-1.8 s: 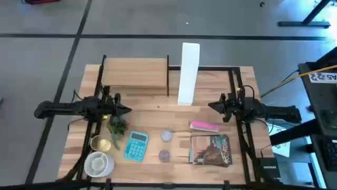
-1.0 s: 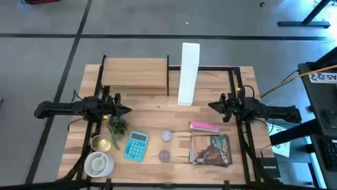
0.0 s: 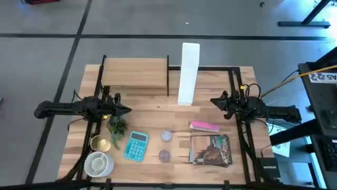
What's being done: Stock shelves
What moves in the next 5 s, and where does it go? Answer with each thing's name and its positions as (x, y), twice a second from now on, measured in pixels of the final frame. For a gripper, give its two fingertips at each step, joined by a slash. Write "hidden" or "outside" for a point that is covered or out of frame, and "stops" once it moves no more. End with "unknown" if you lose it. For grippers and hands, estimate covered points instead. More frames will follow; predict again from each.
pink box: (204, 126) (204, 126) (204, 126) (204, 126) (204, 126) (204, 126) (204, 126) (204, 126) (204, 126) (203, 126) (196, 125)
right gripper: (210, 99)/(210, 100) (206, 102)/(206, 103) (197, 106)/(197, 107) (184, 113)/(184, 114) (189, 111)/(189, 112) (181, 115)/(181, 116) (169, 117)/(169, 120) (180, 111)/(181, 120) (195, 115)/(196, 126) (196, 119)/(196, 127) (191, 120)/(191, 126)

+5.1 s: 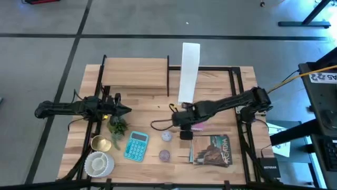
pink box: (190, 123) (164, 96) (152, 78) (160, 74) stops
right gripper: (186, 118)/(186, 124) (164, 95)/(161, 97) (154, 80)/(149, 79) (162, 77)/(157, 76) (163, 77)/(158, 76) (165, 76)/(157, 76) (166, 77)/(157, 77) (176, 85)/(173, 96) (174, 108)/(174, 120) (169, 128)/(171, 139) (168, 129)/(169, 140)

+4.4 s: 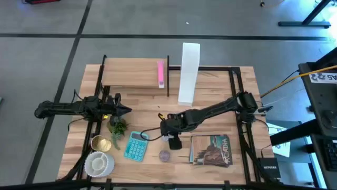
light lavender round container: (166, 136) hidden hidden hidden (144, 73) (153, 57) (150, 70) (149, 76) (148, 74) stops
right gripper: (170, 128)/(171, 139) (168, 129)/(170, 140) (167, 130)/(168, 140) (166, 131)/(167, 140) (151, 84)/(149, 93) (155, 53)/(151, 61) (153, 66)/(148, 74) (152, 72)/(147, 80) (150, 70)/(146, 79) (150, 69)/(147, 78) (151, 66)/(148, 77)

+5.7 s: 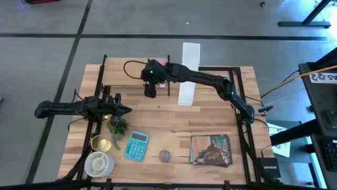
left gripper: (132, 109)/(132, 110) (132, 109)/(132, 110) (132, 109)/(132, 110) (132, 109)/(132, 110) (127, 110)/(127, 111) (114, 111)/(113, 112) (138, 132)/(136, 135) (158, 149)/(154, 158) (166, 153)/(161, 167) (167, 150)/(163, 163) (164, 145)/(161, 157)
right gripper: (148, 59)/(147, 81) (148, 60)/(146, 81) (148, 60)/(147, 82) (156, 101)/(159, 119) (170, 142)/(175, 157) (184, 145)/(184, 158) (190, 148)/(189, 156) (191, 151)/(189, 157) (191, 153)/(189, 158) stops

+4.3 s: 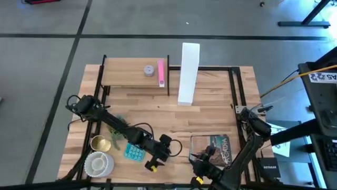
left gripper: (168, 151)/(164, 165) (165, 147)/(161, 159) (162, 142)/(159, 153) (160, 138)/(157, 147) (148, 87)/(149, 96) (146, 74)/(148, 83) (148, 74)/(150, 82) stops
right gripper: (191, 154)/(189, 158) (190, 154)/(188, 159) (189, 155)/(187, 160) (189, 156)/(186, 161) (187, 156)/(184, 161) stops

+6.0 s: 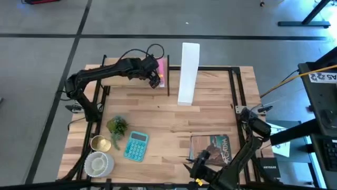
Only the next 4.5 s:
white file holder: (189, 74) (189, 74) (189, 74) (189, 74) (183, 72) (180, 72) stops
left gripper: (147, 69)/(152, 81) (138, 73)/(142, 89) (135, 97)/(139, 113) (135, 119)/(139, 135) (135, 124)/(138, 140) (136, 125)/(139, 140) (136, 125)/(139, 140) (133, 135)/(134, 153) (125, 157)/(120, 172) (115, 165)/(109, 177)
right gripper: (186, 159)/(183, 164) (192, 146)/(189, 151) (201, 113)/(200, 117) (198, 88)/(198, 90) (191, 85)/(191, 87) (187, 86)/(187, 88) (186, 87)/(186, 89) (195, 94)/(195, 96) (161, 139)/(161, 140) (149, 135)/(150, 137)

